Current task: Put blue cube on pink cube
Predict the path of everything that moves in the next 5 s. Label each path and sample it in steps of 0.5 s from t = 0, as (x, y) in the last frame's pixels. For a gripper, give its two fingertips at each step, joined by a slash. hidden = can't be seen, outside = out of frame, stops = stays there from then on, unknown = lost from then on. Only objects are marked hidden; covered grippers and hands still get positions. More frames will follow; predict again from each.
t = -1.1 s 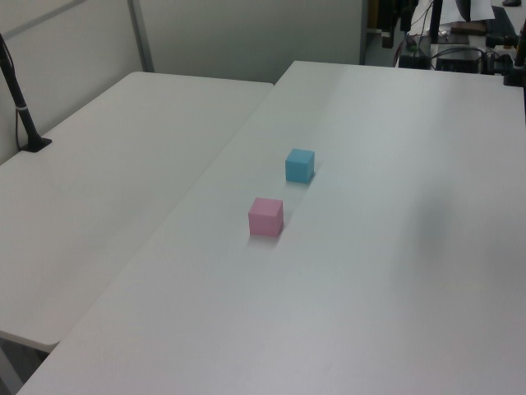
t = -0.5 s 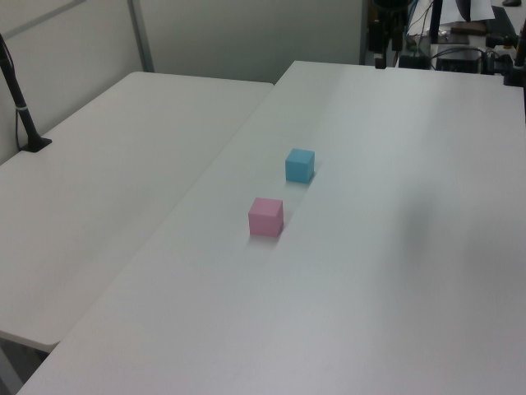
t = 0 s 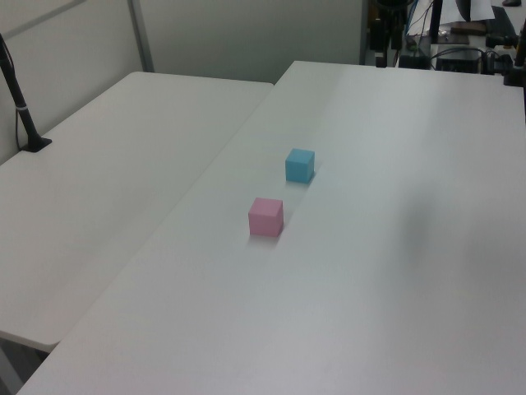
blue cube: (300, 165) (300, 165) (300, 165) (300, 165) (300, 165) (300, 165) (300, 165) (300, 166) (299, 155) (298, 129) (295, 121)
gripper: (395, 51)/(381, 68) (394, 52)/(380, 70) (388, 56)/(378, 73) (366, 72)/(355, 89) (323, 100)/(311, 116) (310, 137)/(299, 155) (305, 147)/(295, 166) (305, 157)/(296, 177) (303, 161)/(298, 175) (301, 124)/(295, 137) (300, 115)/(293, 128)

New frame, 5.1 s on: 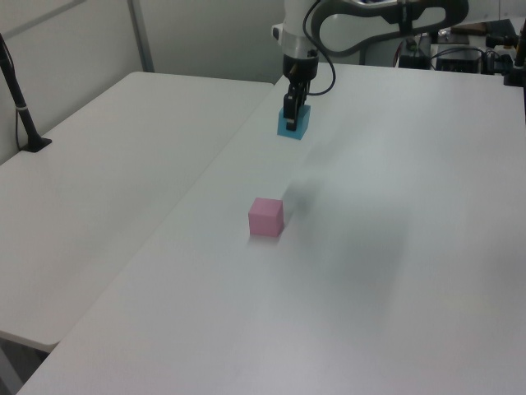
blue cube: (294, 121) (280, 151) (272, 175) (270, 187) (267, 191) stops
gripper: (298, 118)/(291, 130) (283, 146)/(276, 161) (277, 170)/(270, 186) (274, 178)/(266, 196) (273, 188)/(264, 209) (274, 185)/(262, 210) (274, 186)/(261, 211) (273, 185)/(259, 209) (274, 178)/(260, 202) (283, 163)/(268, 186) (323, 91)/(307, 108)

